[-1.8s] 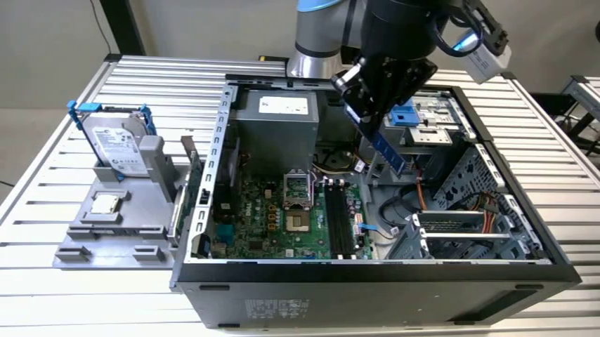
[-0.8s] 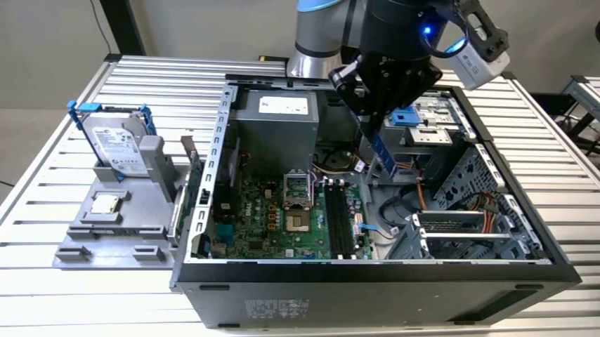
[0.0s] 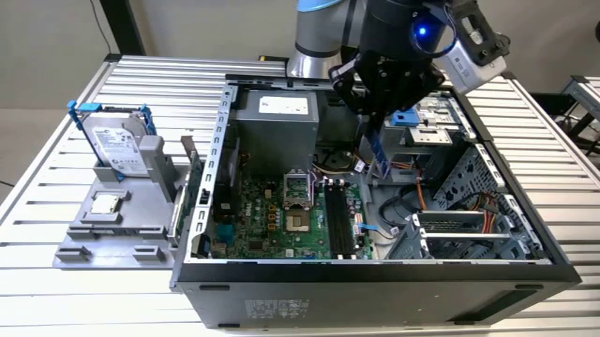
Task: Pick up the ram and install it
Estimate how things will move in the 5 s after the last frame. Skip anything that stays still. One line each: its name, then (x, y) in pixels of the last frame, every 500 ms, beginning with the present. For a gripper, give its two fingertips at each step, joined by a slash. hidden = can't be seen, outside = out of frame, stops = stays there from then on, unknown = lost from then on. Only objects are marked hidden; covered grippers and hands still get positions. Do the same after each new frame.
blue RAM stick: (372, 136) (371, 137) (371, 137) (371, 138) (370, 140) (370, 142) (370, 145) (369, 147) (368, 149) stops
gripper: (369, 132)/(369, 132) (369, 132)/(369, 132) (370, 133)/(370, 133) (369, 133)/(369, 133) (369, 136)/(369, 136) (369, 139)/(369, 139) (370, 141)/(370, 141) (369, 142)/(369, 142) (369, 143)/(369, 143) (368, 146)/(368, 146) (367, 149)/(367, 149)

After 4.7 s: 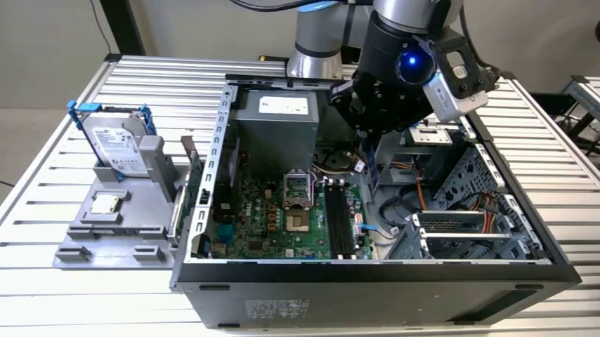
blue RAM stick: (368, 152) (367, 154) (367, 156) (367, 156) (367, 156) (366, 159) (365, 163) (364, 168) (363, 172) (362, 176) (360, 181)
gripper: (368, 147)/(368, 147) (367, 150)/(367, 150) (366, 151)/(366, 151) (366, 151)/(366, 151) (366, 151)/(366, 151) (366, 153)/(366, 153) (364, 157)/(364, 157) (363, 161)/(363, 161) (361, 165)/(361, 165) (360, 169)/(360, 169) (359, 173)/(359, 173)

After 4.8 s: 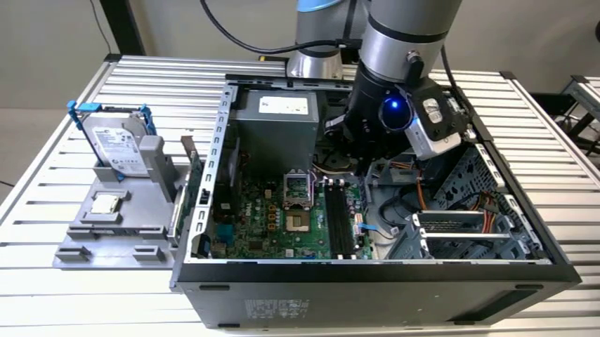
blue RAM stick: (361, 179) (360, 183) (359, 188) (358, 191) (357, 195) (356, 199) (355, 203) (354, 207) (353, 210) stops
gripper: (359, 171)/(359, 171) (358, 175)/(358, 175) (356, 179)/(356, 179) (355, 182)/(355, 182) (356, 186)/(356, 186) (355, 192)/(355, 192) (355, 196)/(355, 196) (353, 200)/(353, 200) (352, 202)/(352, 202) stops

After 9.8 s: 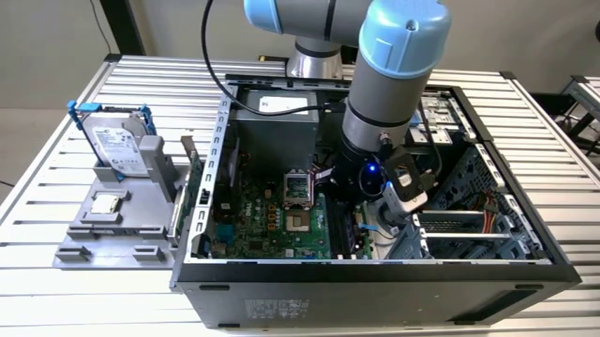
gripper: (347, 210)/(347, 210) (354, 209)/(340, 209) (373, 206)/(323, 205) (375, 202)/(324, 201) (378, 196)/(325, 195) (378, 194)/(326, 193) (351, 198)/(351, 198) stops

